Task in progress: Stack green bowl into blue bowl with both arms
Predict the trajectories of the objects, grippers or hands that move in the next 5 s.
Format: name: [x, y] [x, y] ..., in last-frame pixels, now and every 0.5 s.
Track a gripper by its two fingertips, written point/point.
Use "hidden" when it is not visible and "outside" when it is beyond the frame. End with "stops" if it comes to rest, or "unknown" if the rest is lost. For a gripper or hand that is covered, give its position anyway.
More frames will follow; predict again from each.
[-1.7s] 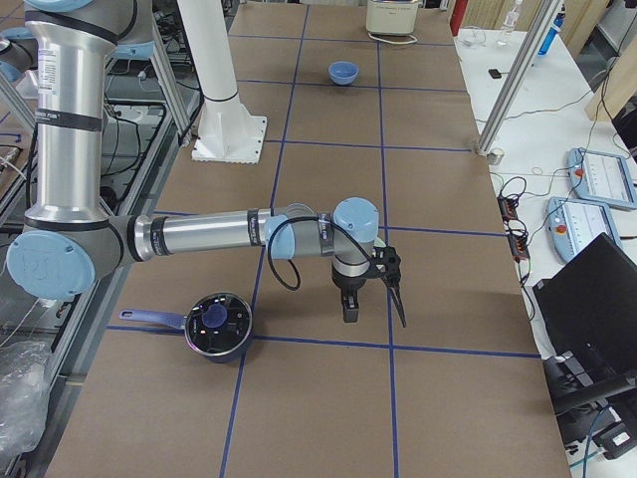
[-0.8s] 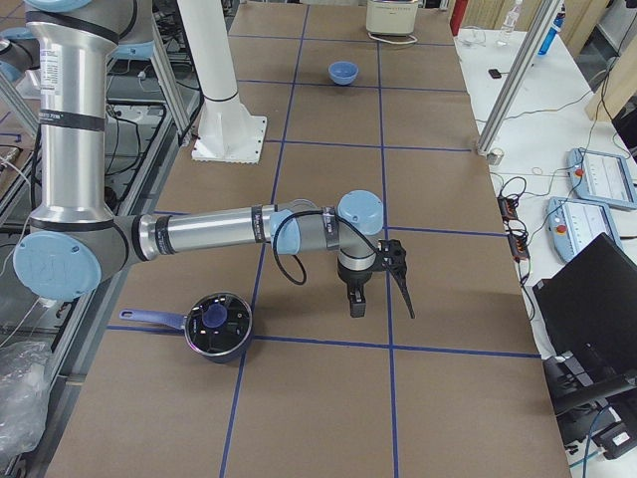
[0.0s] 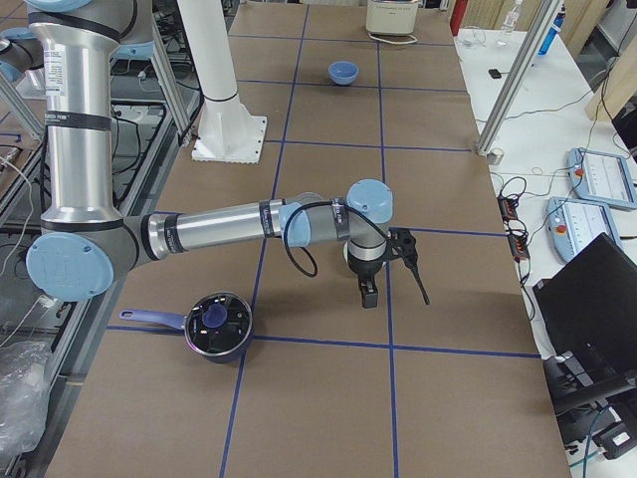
blue bowl: [343, 73] [343, 73] [343, 73] [344, 73] [346, 74] [348, 75] [354, 75] [356, 97] [356, 121] [351, 128] [346, 135]
robot's left gripper: outside outside [367, 16]/[362, 23] [357, 49]/[353, 57] [351, 63]/[347, 70] [349, 69]/[349, 69] [353, 68]/[352, 68] [357, 85]/[357, 85] [352, 113]/[352, 114] [346, 123]/[346, 123] [343, 127]/[343, 127]
robot's right gripper: [360, 272]/[367, 304] [366, 265]/[376, 295] [369, 253]/[377, 281] stops

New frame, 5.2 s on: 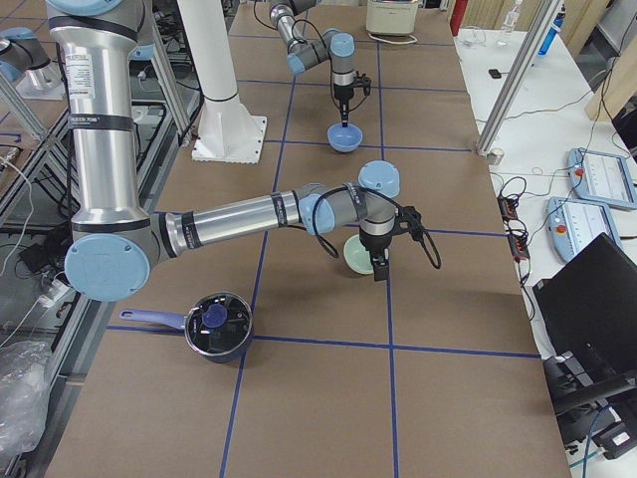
green bowl: [364, 255] [364, 255] [364, 255] [364, 255] [364, 255] [364, 255] [364, 255] [365, 252] [368, 241] [373, 210] [379, 163]
robot's left gripper: [343, 128]/[343, 128] [343, 127]/[343, 129] [349, 112]/[348, 119] [365, 68]/[364, 77] [374, 16]/[370, 25] outside outside outside outside outside outside
robot's right gripper: [370, 251]/[378, 278] [370, 251]/[378, 278] [370, 252]/[379, 280] [371, 260]/[381, 288] [372, 246]/[381, 272] [373, 243]/[383, 267] [373, 260]/[381, 280] [376, 270]/[376, 272] [375, 263]/[375, 264] [383, 227]/[383, 228] [383, 174]/[383, 175]

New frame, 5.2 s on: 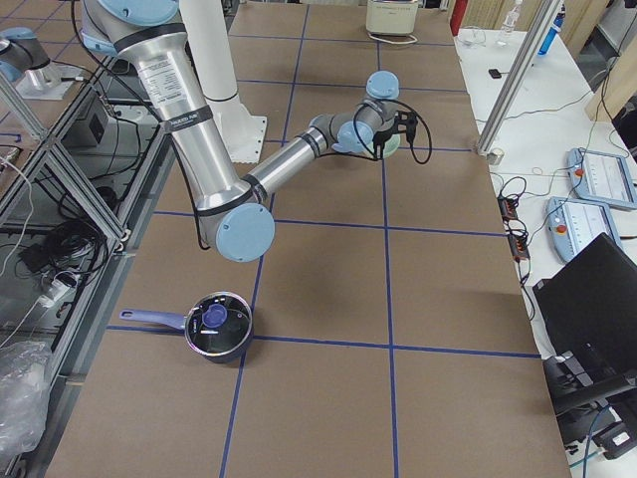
green bowl: [382, 142] [360, 128] [349, 124] [348, 128] [346, 133] stops
robot's right gripper: [378, 155]/[378, 156] [356, 130]/[356, 131] [343, 135]/[343, 136] [342, 138]/[342, 139] [344, 142]/[344, 143] [344, 143]/[344, 144] [344, 144]/[343, 144] [343, 144]/[343, 145] [344, 141]/[343, 145] [368, 133]/[367, 151] [403, 174]/[409, 196]

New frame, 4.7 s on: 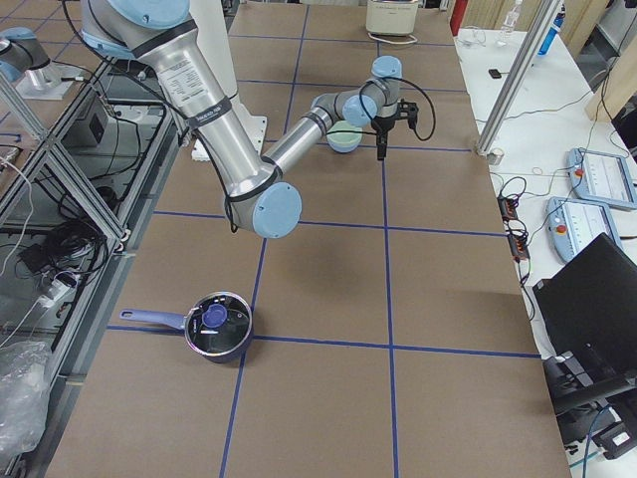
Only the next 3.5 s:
robot's right gripper: [380, 141]/[381, 160] [409, 193]/[417, 216] [395, 267]/[405, 297] [356, 314]/[359, 348] [354, 313]/[356, 348] [356, 311]/[358, 346] stops

